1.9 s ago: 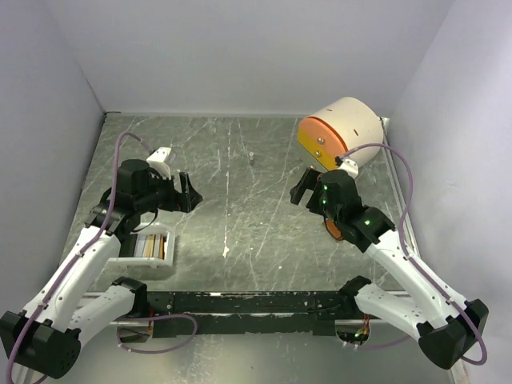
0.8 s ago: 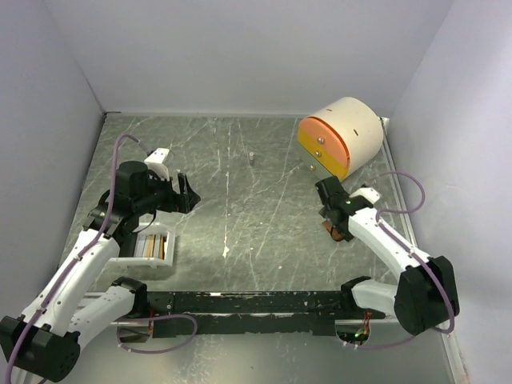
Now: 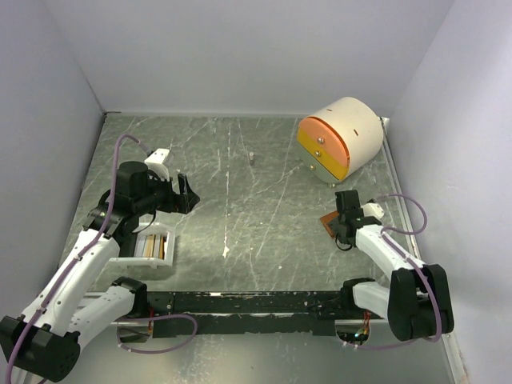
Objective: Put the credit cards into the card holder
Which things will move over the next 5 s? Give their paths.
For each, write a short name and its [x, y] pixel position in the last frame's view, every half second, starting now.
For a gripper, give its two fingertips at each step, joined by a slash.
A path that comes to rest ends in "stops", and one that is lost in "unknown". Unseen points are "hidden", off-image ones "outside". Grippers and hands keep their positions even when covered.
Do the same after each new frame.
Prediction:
brown leather card holder: [333, 223] [329, 215] [299, 208] [276, 210] [265, 213] [257, 215] [243, 206] [249, 217] [248, 220] [248, 224] [248, 226]
robot's left gripper: [175, 194]/[198, 197] [194, 198]/[208, 207] [220, 191]/[230, 213] [251, 211]/[254, 239] [257, 214]/[258, 222] [250, 217]/[250, 217] [234, 208]/[234, 208] [243, 218]/[243, 218] [243, 221]/[243, 221] stops
robot's right gripper: [334, 227]/[338, 232] [329, 219]/[330, 220] [289, 215]/[290, 216] [274, 215]/[274, 216] [270, 216]/[270, 217] [274, 200]/[284, 207] [267, 217]/[279, 209] [249, 229]/[259, 213] [250, 226]/[257, 215] [250, 229]/[256, 219] [251, 221]/[251, 220]

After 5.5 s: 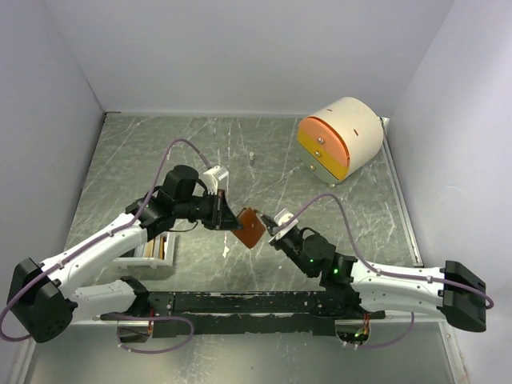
brown leather card holder: [249, 228] [250, 234] [250, 240] [251, 247] [257, 249] [262, 249] [262, 248] [258, 249] stops
robot's left gripper: [241, 227]/[241, 227] [235, 229]/[245, 231] [215, 220]/[233, 221] [223, 235]/[236, 235] [233, 242]/[244, 242] [237, 242]/[248, 243] [246, 245]/[246, 245] [246, 246]/[246, 246] [244, 247]/[244, 247] stops
robot's right gripper: [262, 216]/[263, 216] [266, 229]/[267, 228] [253, 238]/[254, 238] [274, 247]/[274, 247] [290, 255]/[291, 255] [294, 256]/[295, 256] [286, 254]/[294, 255] [259, 238]/[271, 239] [252, 245]/[264, 245] [251, 238]/[263, 238] [244, 243]/[254, 243]

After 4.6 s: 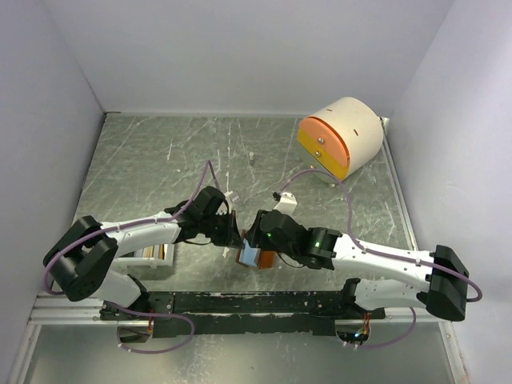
robot's left gripper: [244, 247]/[244, 247] [243, 249]/[243, 249] [242, 250]/[242, 250] [242, 250]/[242, 250] [241, 250]/[244, 250] [245, 250]/[249, 250] [245, 252]/[245, 252] [241, 245]/[241, 245] [240, 244]/[240, 244] [244, 247]/[244, 247] [215, 235]/[231, 230]
robot's right gripper: [246, 235]/[258, 236] [246, 245]/[255, 245] [244, 250]/[254, 250] [247, 251]/[256, 252] [254, 254]/[262, 254] [255, 254]/[262, 254] [256, 252]/[264, 253] [260, 251]/[265, 252] [258, 236]/[265, 237] [254, 245]/[263, 246] [251, 247]/[262, 248]

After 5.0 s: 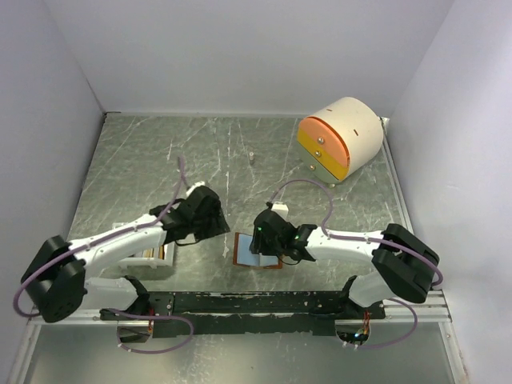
white tray of cards: [142, 245] [142, 245] [143, 241] [142, 229] [148, 219] [150, 217] [150, 214] [150, 213] [151, 212] [164, 207] [167, 207]
robot's left gripper: [213, 233]/[228, 228] [153, 225]/[170, 208] [146, 227]/[157, 215] [156, 219]/[161, 215] [162, 213]/[173, 207] [134, 195]/[159, 194] [113, 202]/[137, 204] [116, 206]/[132, 198] [129, 223]/[143, 211] [160, 224]/[170, 214] [163, 208]/[180, 200]
robot's right gripper: [251, 247]/[262, 248] [249, 247]/[260, 247] [246, 245]/[258, 246] [247, 245]/[259, 246] [247, 245]/[258, 246] [246, 246]/[258, 246] [249, 248]/[261, 248] [251, 248]/[263, 249] [254, 248]/[266, 249] [261, 251]/[272, 252] [262, 252]/[274, 252]

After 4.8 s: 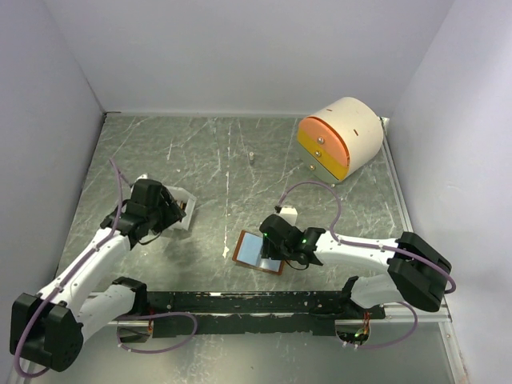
robot's left gripper: [170, 222]/[184, 213] [150, 196]/[175, 193] [154, 205]/[179, 208] [158, 206]/[182, 210] [157, 206]/[176, 210] [156, 202]/[178, 207] [155, 202]/[176, 207] [148, 198]/[166, 204] [139, 195]/[159, 201] [133, 194]/[156, 201] [128, 199]/[151, 203]

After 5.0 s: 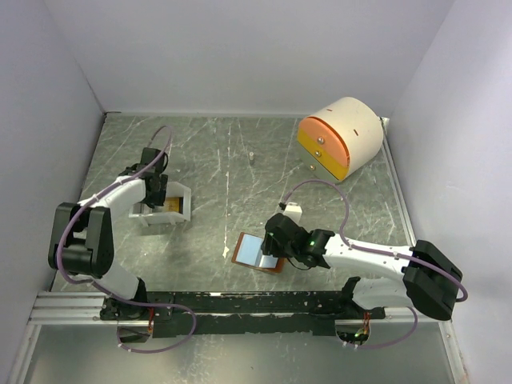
white tray of cards: [161, 203] [171, 202] [186, 202] [189, 202] [187, 202] [187, 202] [187, 202] [187, 202] [187, 202] [184, 208] [184, 208]
robot's left gripper: [128, 199]/[151, 203] [145, 196]/[158, 197] [164, 189]/[176, 193] [163, 189]/[182, 195] [161, 188]/[178, 194] [157, 186]/[176, 192] [161, 186]/[180, 192] [160, 183]/[179, 189] [166, 184]/[183, 191] stops

